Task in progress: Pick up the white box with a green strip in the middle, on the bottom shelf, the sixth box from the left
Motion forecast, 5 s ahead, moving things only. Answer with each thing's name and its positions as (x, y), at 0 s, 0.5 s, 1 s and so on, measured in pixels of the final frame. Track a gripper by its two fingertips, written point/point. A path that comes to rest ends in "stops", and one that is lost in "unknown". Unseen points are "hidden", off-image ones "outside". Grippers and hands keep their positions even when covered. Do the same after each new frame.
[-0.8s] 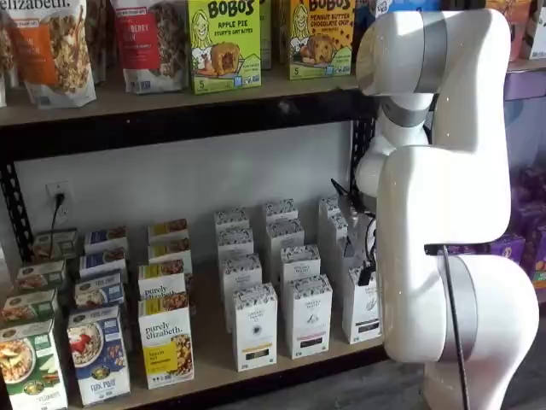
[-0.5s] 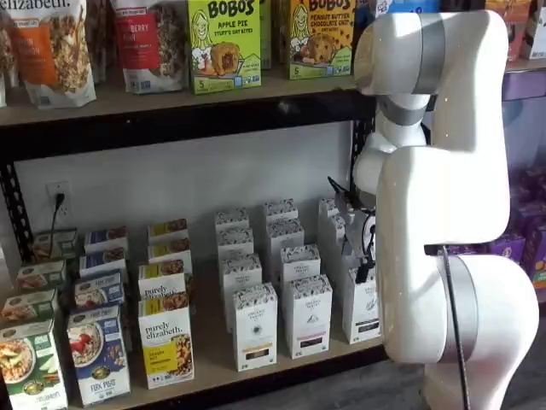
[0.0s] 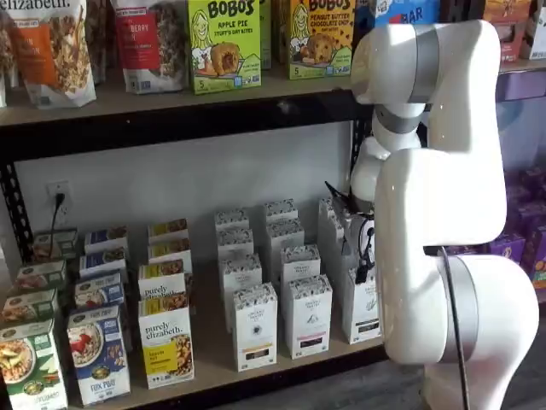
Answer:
robot gripper: (360, 283)/(352, 262) (361, 286)/(353, 265) (362, 290)/(354, 270) (363, 296)/(355, 275) (366, 300)/(357, 279) (368, 300)/(359, 279) (367, 297)/(359, 279) (367, 297)/(360, 282) (367, 298)/(361, 285) stops

